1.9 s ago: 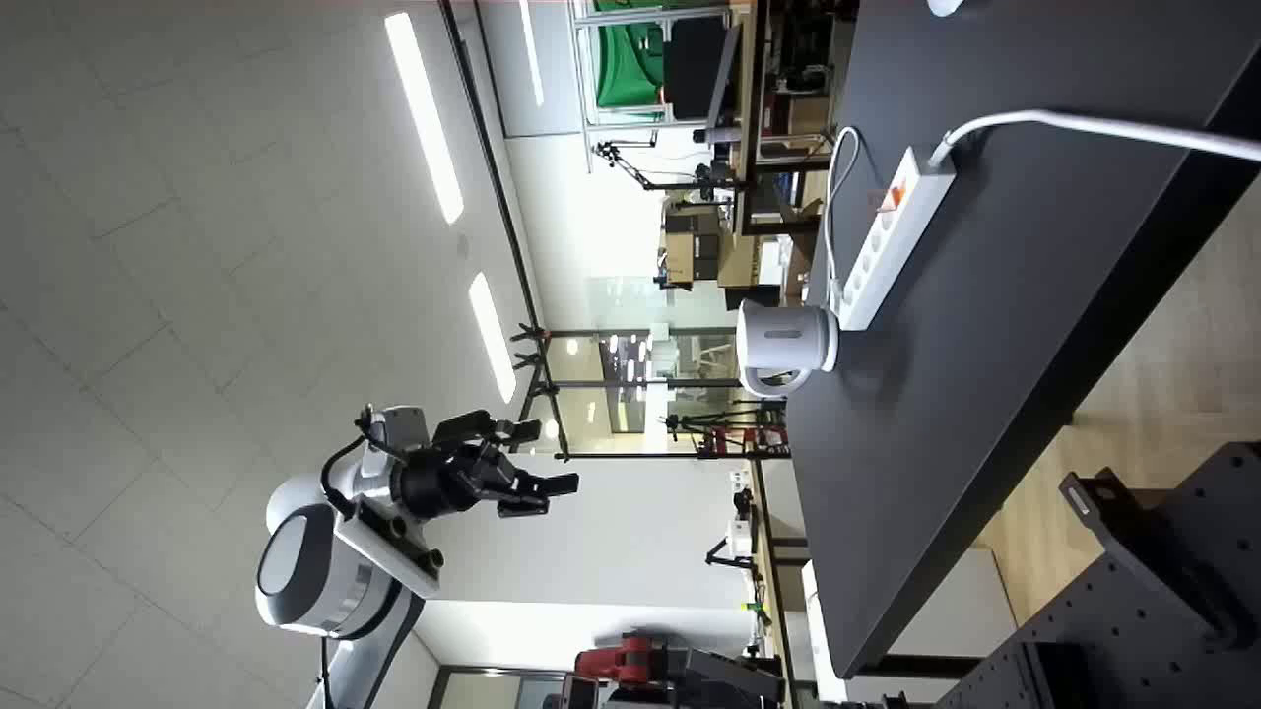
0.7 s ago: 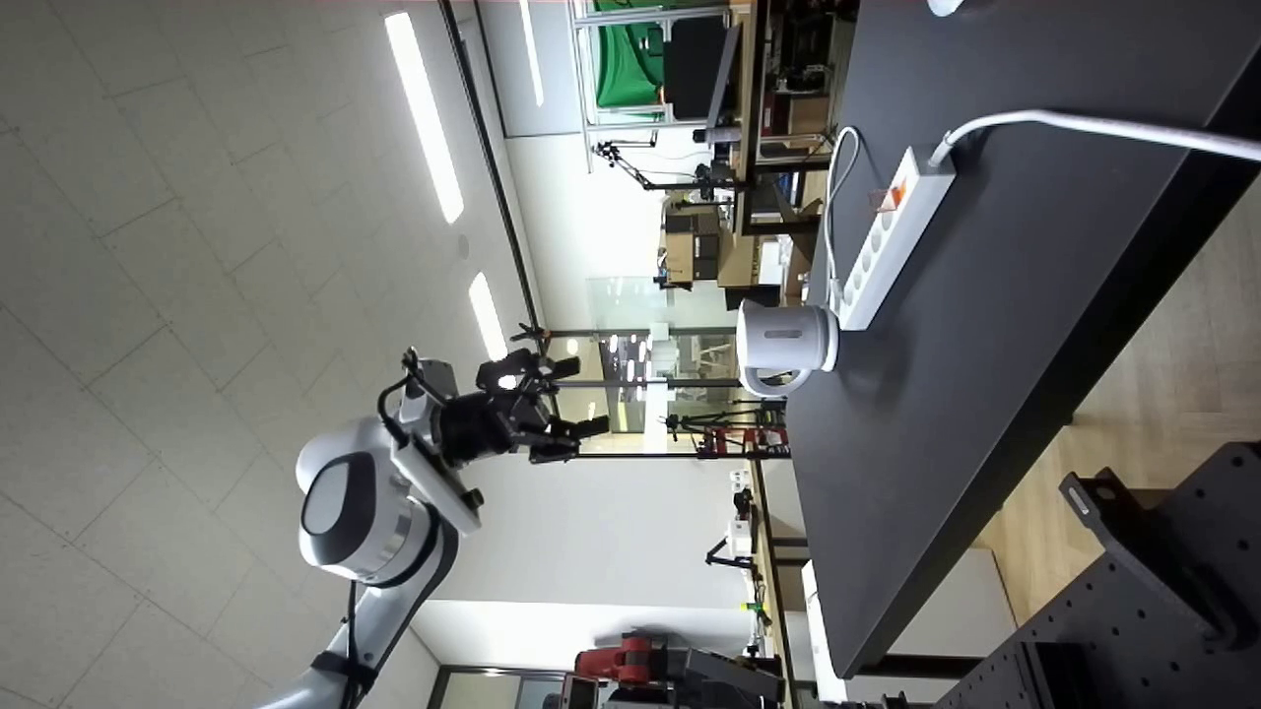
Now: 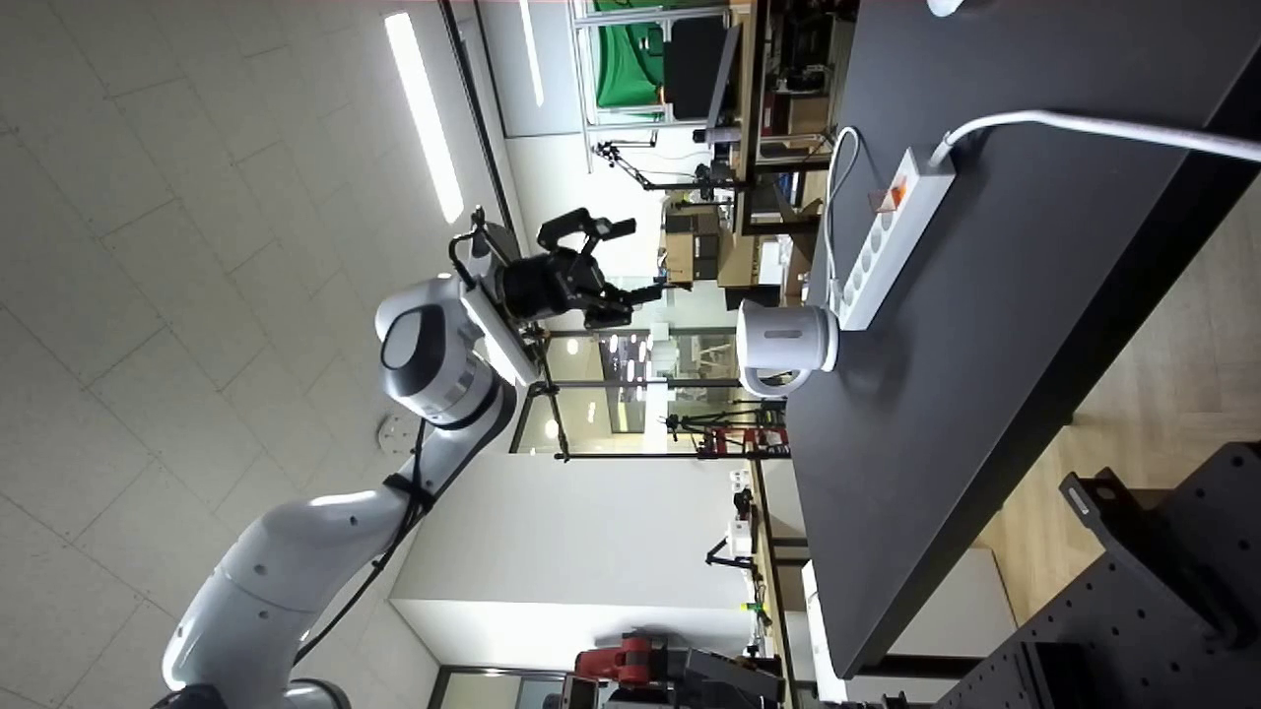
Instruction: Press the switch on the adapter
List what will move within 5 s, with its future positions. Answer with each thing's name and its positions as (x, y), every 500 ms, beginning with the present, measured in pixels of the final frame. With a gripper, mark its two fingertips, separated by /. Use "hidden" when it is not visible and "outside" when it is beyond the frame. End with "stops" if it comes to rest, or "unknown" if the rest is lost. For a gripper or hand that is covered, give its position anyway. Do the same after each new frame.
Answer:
gripper: (635, 225)/(660, 287) (638, 209)/(662, 272) (656, 199)/(675, 270) (655, 116)/(668, 196) (664, 125)/(667, 194) (674, 136)/(674, 203) (757, 164)/(754, 211) (821, 181)/(820, 194) (851, 195)/(851, 195) (880, 180)/(880, 181) (879, 178)/(879, 179)

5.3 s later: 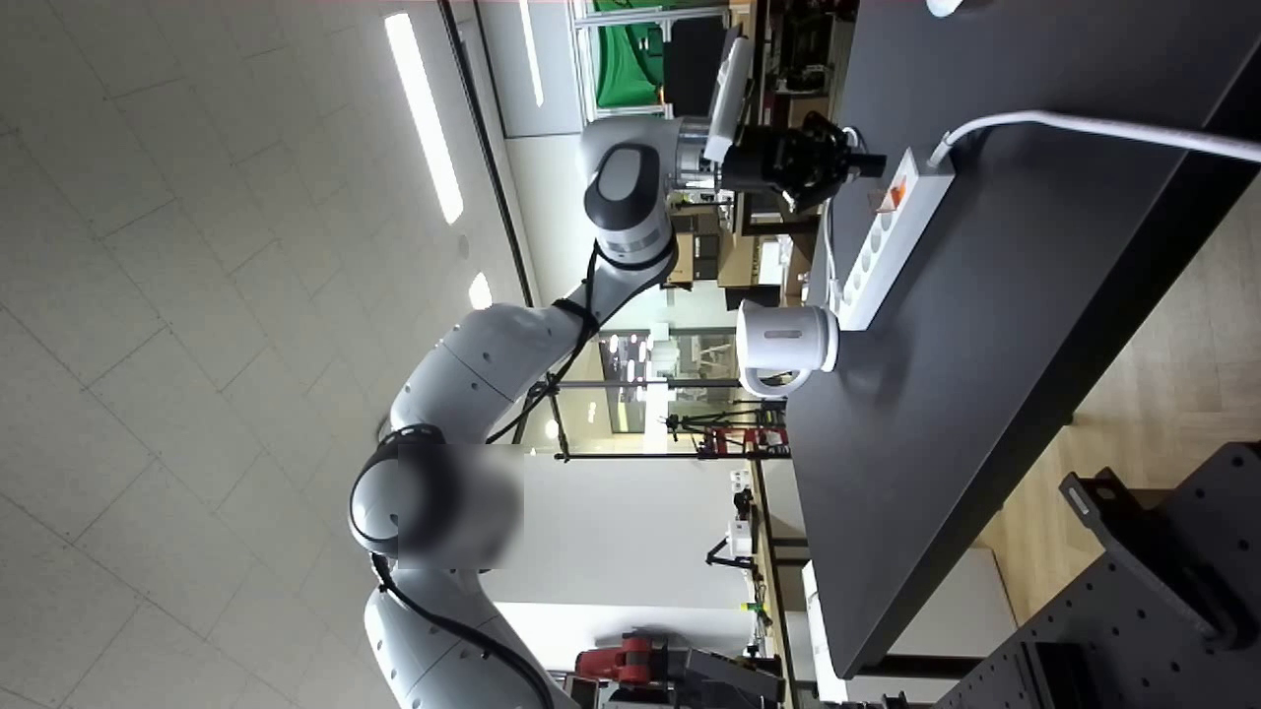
gripper: (888, 163)/(888, 164) (896, 169)/(896, 170) (901, 179)/(901, 180) (905, 189)/(905, 190) (908, 178)/(908, 178) (908, 177)/(908, 178) (905, 158)/(905, 158) (903, 156)/(904, 156) (903, 159)/(903, 160) (877, 207)/(877, 208) (856, 214)/(856, 215)

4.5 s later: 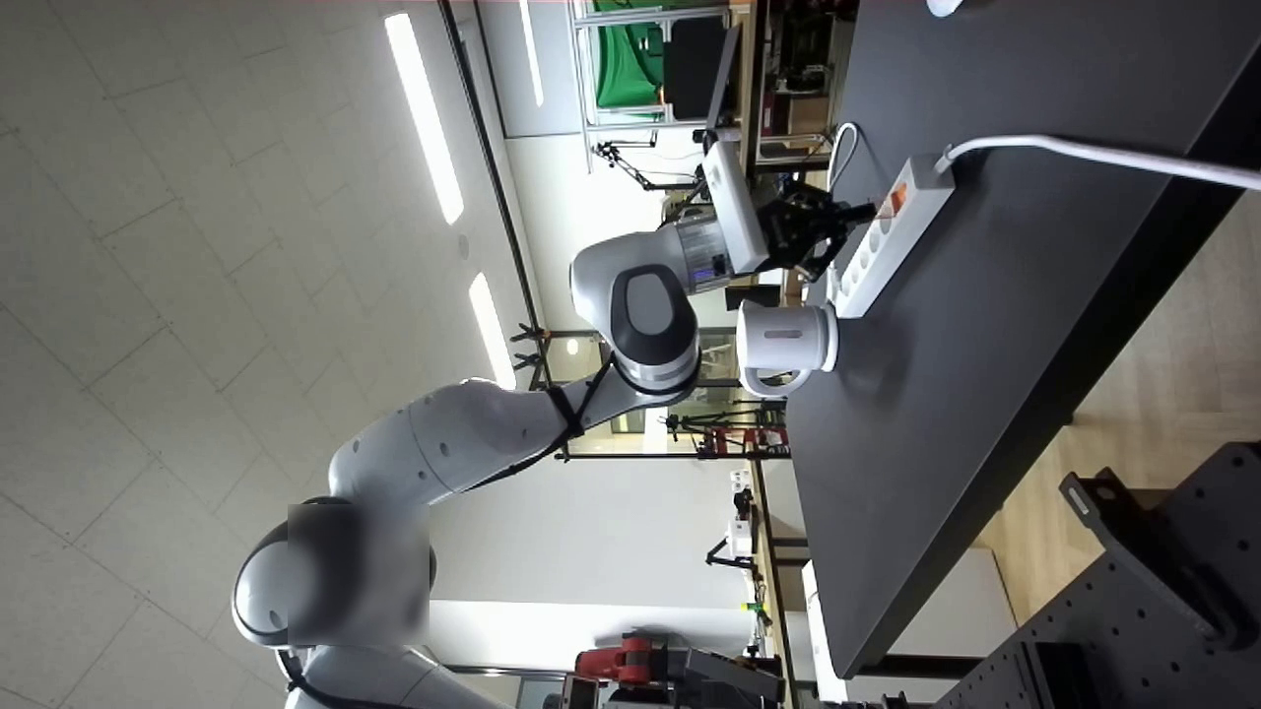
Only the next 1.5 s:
gripper: (874, 210)/(874, 210) (855, 212)/(856, 215) (847, 187)/(860, 230) (845, 187)/(857, 268)

